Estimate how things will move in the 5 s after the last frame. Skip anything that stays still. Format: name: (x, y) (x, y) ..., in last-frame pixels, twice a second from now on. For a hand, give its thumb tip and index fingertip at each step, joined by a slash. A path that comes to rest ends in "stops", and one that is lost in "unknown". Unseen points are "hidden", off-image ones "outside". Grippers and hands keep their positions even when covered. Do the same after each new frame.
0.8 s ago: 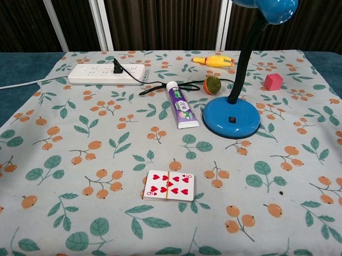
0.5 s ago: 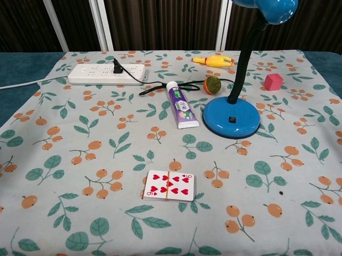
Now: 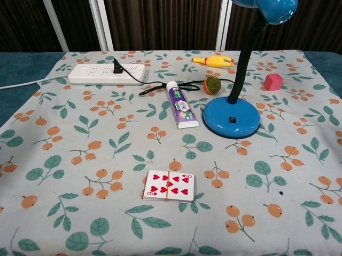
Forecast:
right robot hand: outside outside (338, 149)/(311, 106) (309, 144)/(260, 105) (279, 144)/(237, 108) (272, 150)/(232, 115) (271, 151)/(231, 119) (273, 153)/(231, 120) (273, 150)/(231, 118) (317, 125)/(270, 83) outside

